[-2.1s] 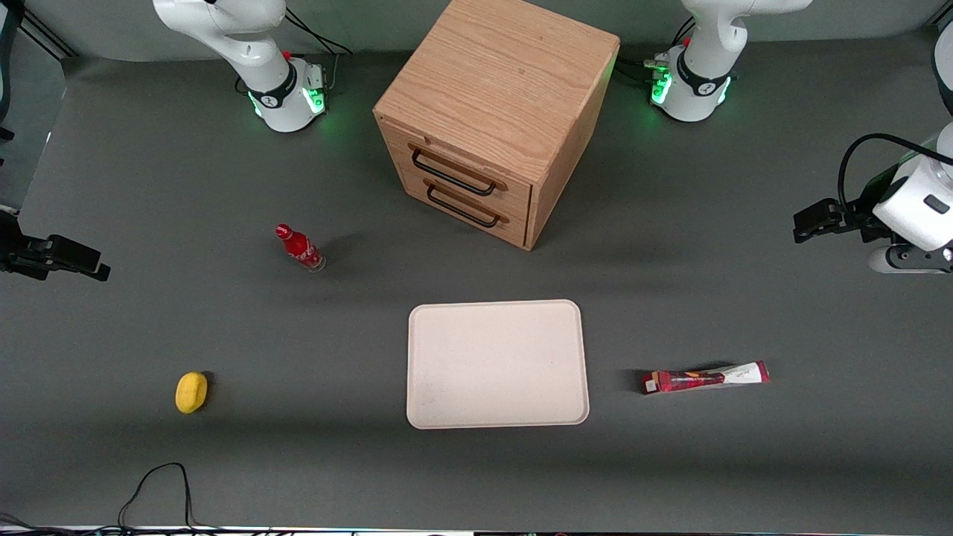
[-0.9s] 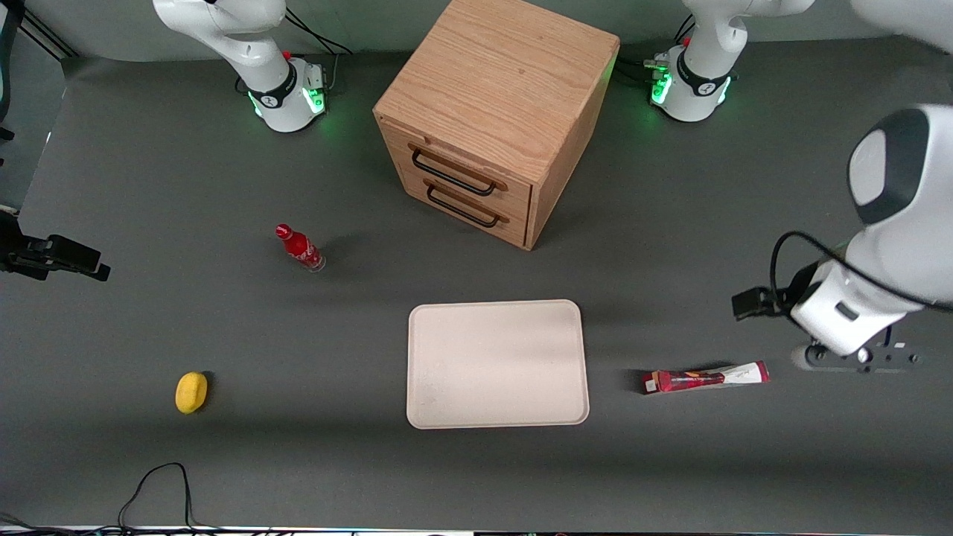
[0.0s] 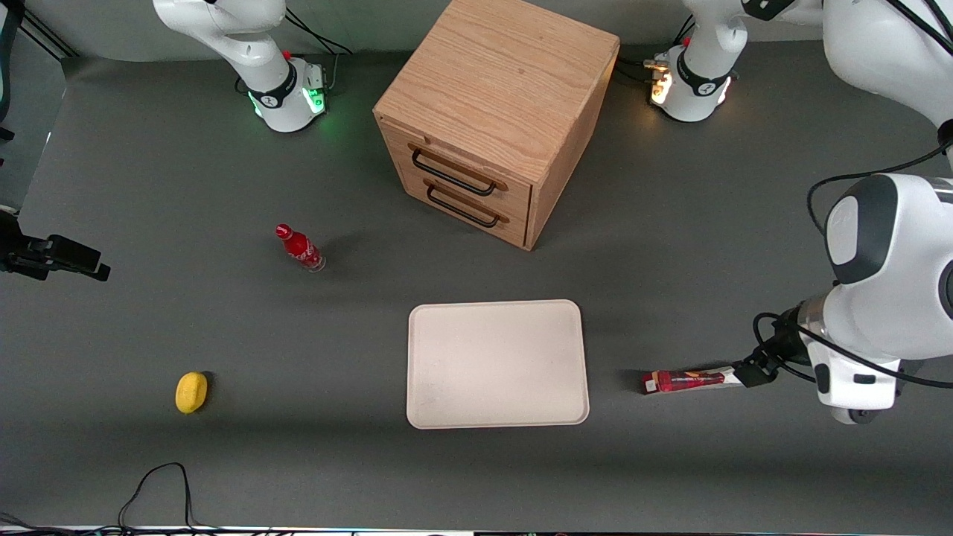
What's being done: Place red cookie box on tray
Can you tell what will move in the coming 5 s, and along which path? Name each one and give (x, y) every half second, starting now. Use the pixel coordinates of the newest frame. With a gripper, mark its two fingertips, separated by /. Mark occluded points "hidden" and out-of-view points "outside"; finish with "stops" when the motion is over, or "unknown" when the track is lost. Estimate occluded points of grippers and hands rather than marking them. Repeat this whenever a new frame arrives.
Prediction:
red cookie box: (706, 377) (706, 377) (706, 377) (706, 377) (706, 377) (706, 377) (709, 380) (732, 384) (786, 364) (793, 336) (734, 326)
gripper: (738, 368)/(775, 329) (756, 382)/(754, 326) (740, 399)/(729, 346) (718, 403)/(708, 356) (714, 404)/(703, 359) (713, 397)/(705, 366) (708, 383)/(708, 381) (727, 392)/(727, 391) (793, 366)/(792, 364) (803, 336)/(803, 334) (740, 327)/(740, 326)

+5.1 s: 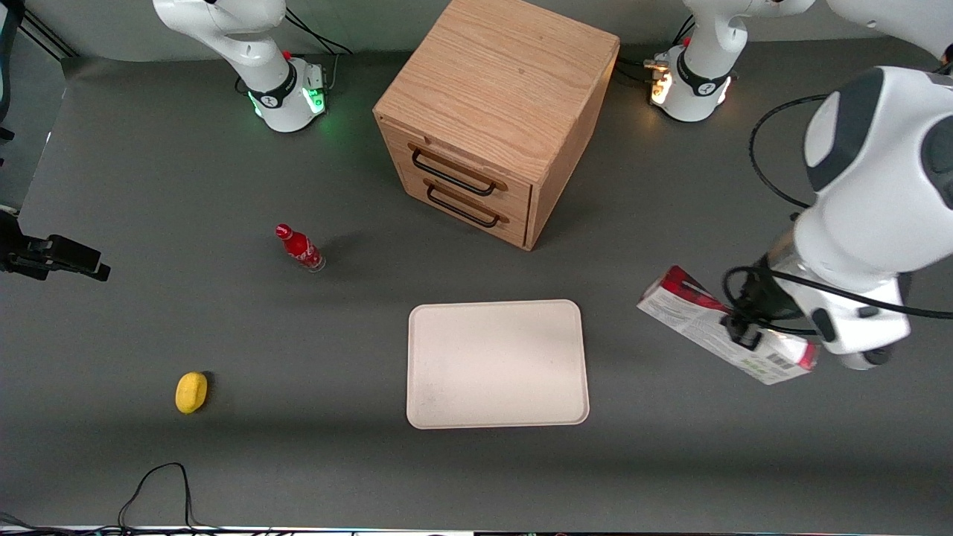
red cookie box: (727, 325) (661, 305) (606, 289) (584, 312) (574, 330) (570, 341) (565, 353) stops
gripper: (728, 324)/(728, 323) (657, 302)/(658, 301) (600, 280)/(602, 280) (583, 287)/(585, 287) (569, 338)/(570, 338) (563, 348)/(565, 348) (562, 356)/(566, 356) (550, 359)/(591, 357) (584, 300)/(641, 294) (632, 262)/(693, 254) (734, 260)/(797, 255)

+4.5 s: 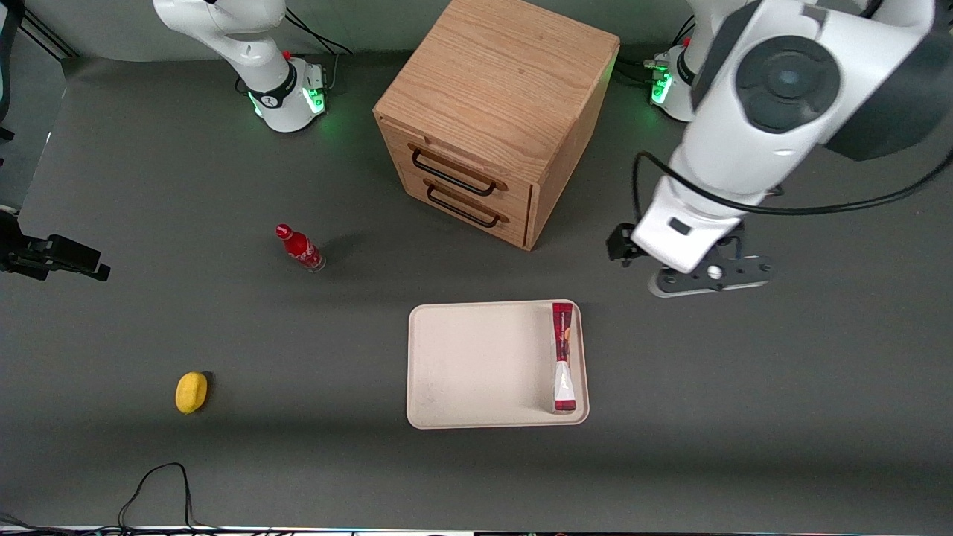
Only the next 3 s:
gripper: (626, 262)/(688, 253) (727, 263)/(790, 257) (810, 245)/(873, 240) (805, 243)/(868, 239) (807, 245)/(869, 240) (800, 236)/(862, 232) (802, 234)/(864, 230)

